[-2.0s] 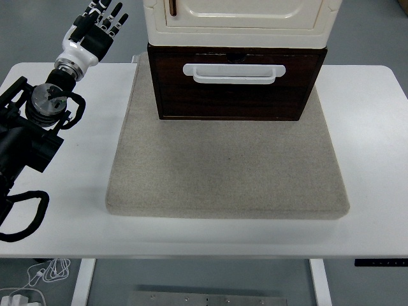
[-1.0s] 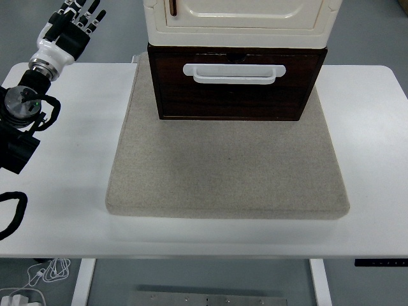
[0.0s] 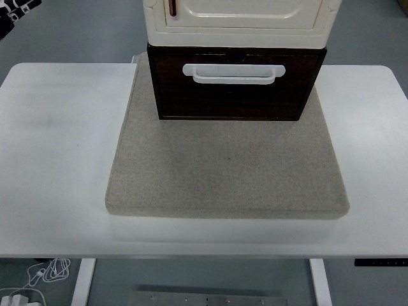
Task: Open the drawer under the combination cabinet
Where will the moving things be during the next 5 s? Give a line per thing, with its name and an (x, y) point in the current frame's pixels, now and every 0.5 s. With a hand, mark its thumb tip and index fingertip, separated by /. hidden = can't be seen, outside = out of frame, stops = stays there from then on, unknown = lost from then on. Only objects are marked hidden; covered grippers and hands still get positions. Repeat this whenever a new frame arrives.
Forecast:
black and white robot hand: outside (48, 44)/(56, 5) (69, 87)/(93, 28) (97, 96)/(129, 36) (132, 97)/(170, 38) (162, 101)/(202, 46) (195, 116)/(237, 67) (213, 112)/(253, 66) (212, 102)/(249, 56) (216, 104)/(252, 58) (211, 106)/(245, 60)

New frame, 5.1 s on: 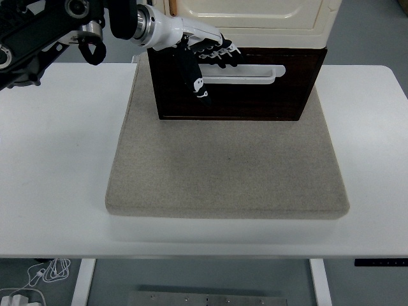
black and white robot hand: (210, 106)/(244, 61) (209, 106)/(244, 60) (216, 111)/(251, 69) (217, 110)/(251, 66) (219, 110)/(251, 67) (221, 112)/(254, 70) (222, 114)/(253, 72) (221, 116)/(254, 76) (222, 119)/(256, 80) (224, 123)/(260, 84) (228, 128)/(266, 89)

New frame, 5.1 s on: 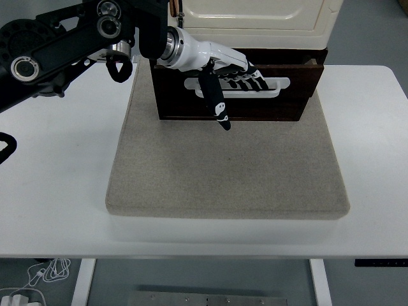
robot's left hand: (243, 107) (242, 103) (239, 98) (239, 103) (240, 108) (245, 108) (248, 99) (242, 104) (241, 109) (242, 114) (246, 111)

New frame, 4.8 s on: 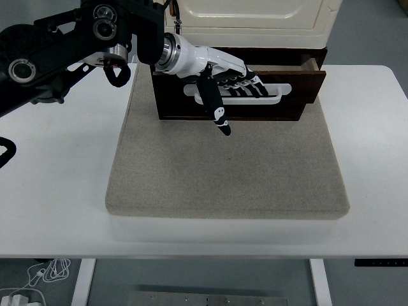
black and white robot hand: (229, 135)/(268, 96) (232, 136)/(272, 96) (236, 138)/(277, 96) (235, 131)/(276, 89) (230, 136)/(268, 97) (230, 138)/(269, 99) (232, 141)/(273, 102) (236, 143)/(278, 105) (239, 145)/(282, 106) (264, 98)/(313, 44) outside

